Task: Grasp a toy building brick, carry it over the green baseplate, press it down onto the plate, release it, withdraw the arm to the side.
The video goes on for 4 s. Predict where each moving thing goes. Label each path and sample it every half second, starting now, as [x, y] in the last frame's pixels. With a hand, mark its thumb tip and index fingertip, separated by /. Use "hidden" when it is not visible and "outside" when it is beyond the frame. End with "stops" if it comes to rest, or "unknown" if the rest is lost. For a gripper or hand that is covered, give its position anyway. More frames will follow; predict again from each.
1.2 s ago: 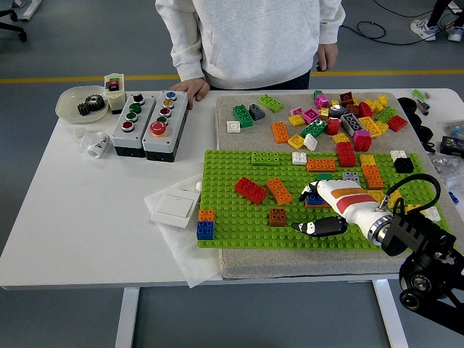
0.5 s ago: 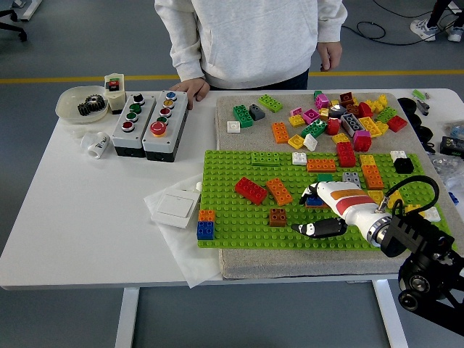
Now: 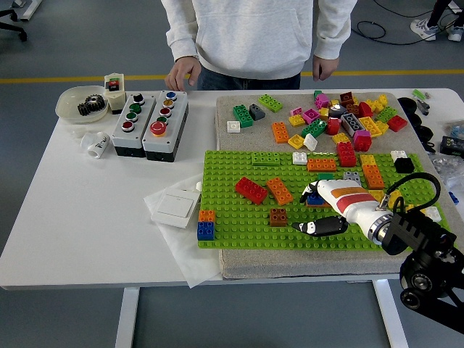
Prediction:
white and black robot hand: [291, 225]/[301, 202] [306, 189]/[319, 166] [328, 157]/[343, 136] [371, 140]/[389, 128] [391, 125]/[399, 101] [420, 122]/[412, 118] [436, 120]/[420, 129] stops
human hand on the right: [316, 80]/[322, 80] [201, 76]/[206, 78] [109, 73]/[113, 77] outside outside outside outside outside outside

